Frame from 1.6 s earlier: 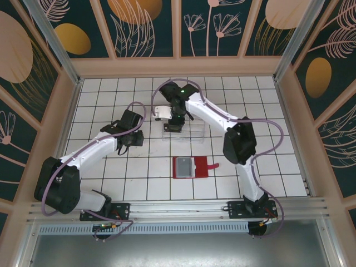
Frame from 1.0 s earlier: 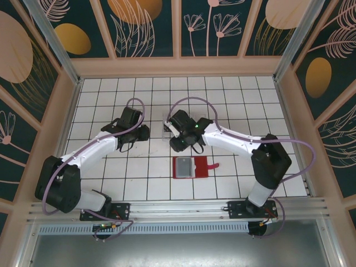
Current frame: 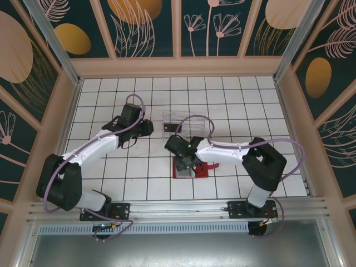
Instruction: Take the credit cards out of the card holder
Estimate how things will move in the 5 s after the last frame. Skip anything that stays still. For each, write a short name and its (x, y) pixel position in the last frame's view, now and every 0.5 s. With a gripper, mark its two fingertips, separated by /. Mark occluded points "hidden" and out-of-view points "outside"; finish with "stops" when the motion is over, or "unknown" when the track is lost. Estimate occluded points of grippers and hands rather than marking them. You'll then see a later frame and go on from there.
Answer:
robot's left gripper: (148, 126)/(152, 126) (149, 126)/(152, 125) (149, 126)/(152, 125) (150, 127)/(153, 127) (151, 127)/(154, 127) (151, 127)/(154, 127) (151, 127)/(154, 127) (152, 128)/(155, 128) (153, 125)/(156, 125) (156, 127)/(158, 127) (159, 145)/(161, 145)
robot's right gripper: (179, 164)/(188, 160) (178, 165)/(189, 161) (181, 166)/(191, 162) (189, 165)/(200, 162) (180, 161)/(187, 159) (177, 166)/(185, 163) (178, 165)/(182, 163) (180, 163)/(184, 162) (191, 164)/(194, 163) (205, 162)/(209, 161) (181, 161)/(187, 159)

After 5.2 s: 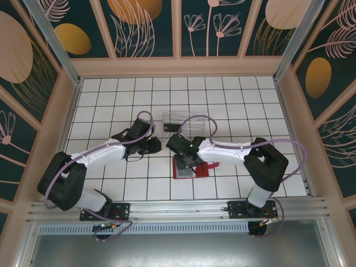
robot's left gripper: (158, 146)/(161, 146) (160, 145)/(162, 145) (175, 155)/(175, 155) (181, 167)/(181, 167) (188, 166)/(188, 166) (199, 162)/(199, 162) (208, 170)/(208, 170) (211, 178)/(211, 178) (195, 159)/(196, 159) (186, 165)/(186, 165) (187, 168)/(188, 168)
robot's right gripper: (179, 163)/(186, 161) (181, 163)/(183, 162) (184, 163)/(184, 163) (187, 163)/(188, 162) (187, 162)/(190, 162) (207, 147)/(214, 148) (213, 146)/(220, 148) (211, 147)/(219, 149) (207, 149)/(213, 151) (199, 164)/(202, 165) (194, 166)/(196, 167)

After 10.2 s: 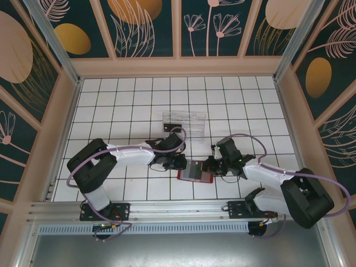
black credit card: (196, 170) (196, 170) (196, 169) (200, 166) (205, 156) (198, 146) (191, 137) (181, 131) (174, 127) stops
robot's left gripper: (183, 166)/(185, 166) (183, 166)/(185, 166) (183, 166)/(185, 166) (183, 165)/(185, 165) (177, 166)/(179, 166) (173, 156)/(176, 156) (152, 142)/(155, 141) (136, 136)/(139, 136) (134, 136)/(136, 137) stops
robot's right gripper: (201, 167)/(201, 167) (198, 167)/(201, 167) (196, 168)/(198, 169) (201, 166)/(201, 166) (208, 151)/(208, 151) (202, 135)/(202, 135) (196, 134)/(196, 134) (183, 130)/(183, 130) (174, 121)/(174, 121) (171, 123)/(171, 123) (172, 124)/(172, 124)

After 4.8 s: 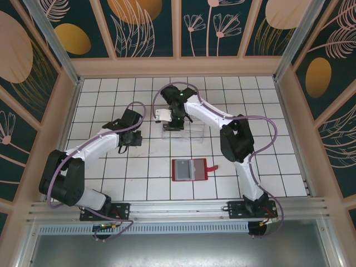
robot's left gripper: (133, 138)/(136, 138) (133, 138)/(136, 138) (134, 139)/(136, 139) (134, 139)/(137, 139) (135, 139)/(138, 139) (135, 135)/(138, 135) (135, 135)/(138, 135) (135, 135)/(138, 135) (136, 135)/(139, 136) (150, 136)/(153, 136) (170, 150)/(172, 150)
robot's right gripper: (172, 124)/(172, 124) (172, 126)/(172, 126) (171, 126)/(170, 123) (172, 118)/(171, 116) (175, 108)/(176, 105) (174, 140)/(178, 138) (178, 165)/(185, 162) (175, 169)/(181, 166) (179, 166)/(180, 165) (185, 167)/(186, 166) (189, 166)/(190, 166)

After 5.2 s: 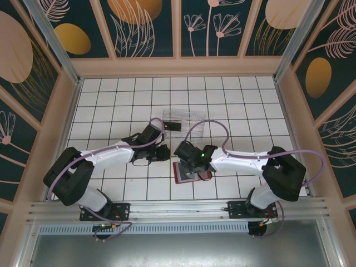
red card holder: (192, 170) (180, 168) (182, 169) (184, 169) (185, 169) stops
black credit card: (186, 170) (173, 169) (177, 169) (178, 169) (179, 168) stops
robot's left gripper: (168, 155)/(170, 155) (167, 161)/(169, 161) (177, 168)/(178, 168) (183, 162)/(185, 162) (195, 167)/(196, 167) (192, 161)/(194, 161) (173, 163)/(176, 163) (171, 168)/(176, 166) (173, 167)/(175, 167) stops
robot's right gripper: (186, 165)/(187, 165) (177, 161)/(177, 161) (180, 162)/(181, 162) (190, 150)/(195, 151) (202, 147)/(208, 148) (200, 151)/(205, 152) (187, 158)/(190, 159) (183, 162)/(185, 162) (184, 164)/(185, 165) stops

